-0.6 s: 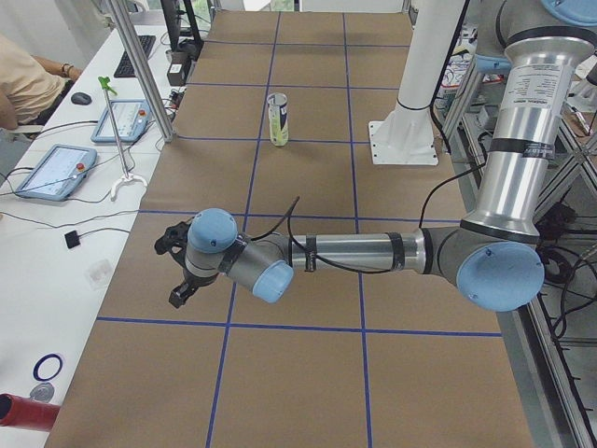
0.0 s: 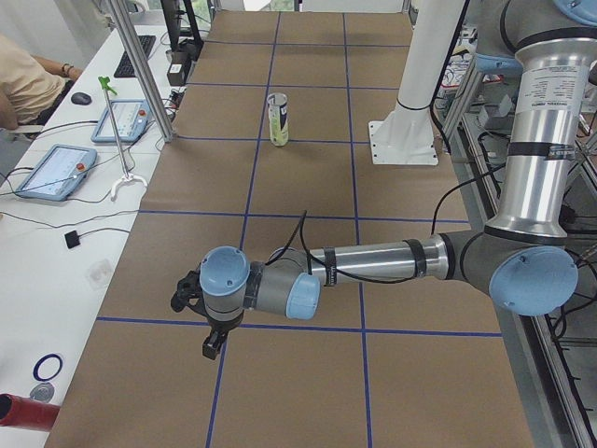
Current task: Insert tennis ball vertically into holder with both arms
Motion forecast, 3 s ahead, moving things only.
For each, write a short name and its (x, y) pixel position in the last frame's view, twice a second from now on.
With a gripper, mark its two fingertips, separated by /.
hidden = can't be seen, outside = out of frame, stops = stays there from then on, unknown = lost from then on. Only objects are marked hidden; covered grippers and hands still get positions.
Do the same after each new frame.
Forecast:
robot's left gripper: (216, 348)/(234, 315) (250, 357)/(262, 321) (272, 359)/(282, 323) (264, 342)/(275, 306) stops

